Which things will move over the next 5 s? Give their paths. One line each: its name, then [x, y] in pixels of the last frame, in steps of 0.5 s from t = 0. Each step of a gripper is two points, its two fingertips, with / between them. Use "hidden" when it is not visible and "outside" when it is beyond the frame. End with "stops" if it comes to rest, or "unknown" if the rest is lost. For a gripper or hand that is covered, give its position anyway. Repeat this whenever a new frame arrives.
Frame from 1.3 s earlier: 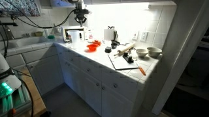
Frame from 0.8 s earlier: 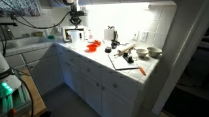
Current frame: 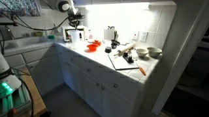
small pale spoon: [76, 30] [76, 30] [75, 30] [75, 28] [75, 29] [76, 29] [77, 29] [81, 34] [88, 39] [91, 42] [92, 44]
gripper: [76, 31]/[76, 31] [76, 31]/[76, 32] [74, 30]/[74, 30] [74, 29]/[74, 29] [74, 29]/[74, 30] [75, 30]/[74, 30] [78, 29]/[77, 29] [82, 34]/[81, 34] [88, 40]/[88, 40] [92, 43]/[92, 43] [94, 46]/[94, 46]

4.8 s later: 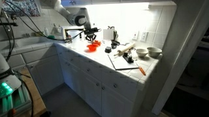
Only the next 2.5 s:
gripper: [94, 45]/[93, 45] [94, 47]/[93, 47] [93, 49]/[93, 49] [95, 48]/[91, 49] [96, 40]/[89, 42] [94, 36]/[87, 36]

